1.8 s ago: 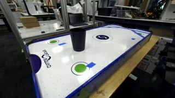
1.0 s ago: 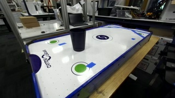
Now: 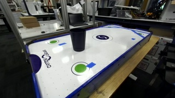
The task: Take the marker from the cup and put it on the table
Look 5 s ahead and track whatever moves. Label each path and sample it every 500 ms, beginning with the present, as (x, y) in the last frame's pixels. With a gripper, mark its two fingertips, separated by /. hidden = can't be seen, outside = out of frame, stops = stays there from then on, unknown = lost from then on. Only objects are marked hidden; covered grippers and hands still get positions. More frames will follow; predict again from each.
black robot gripper: outside outside outside outside outside outside (92, 9)/(101, 11) (90, 9)/(100, 12) (90, 12)/(100, 14) (89, 14)/(99, 16) (88, 17)/(97, 19)

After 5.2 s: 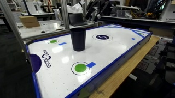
black robot gripper: (87, 18)/(95, 21) (84, 18)/(88, 20) (82, 21)/(85, 23) (81, 21)/(84, 23) stops

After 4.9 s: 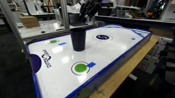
black and white marker: hidden hidden hidden hidden hidden hidden hidden (74, 31) (73, 22) (78, 14) (93, 25)
black robot gripper: (80, 21)/(83, 22) (80, 21)/(83, 22) (80, 21)/(83, 22) (81, 23)/(82, 25) (78, 27)/(79, 28) (74, 31)/(75, 32) (71, 33)/(73, 34) (68, 26)/(70, 27) (66, 12)/(68, 14) (71, 4)/(73, 5) (87, 20)/(89, 21)

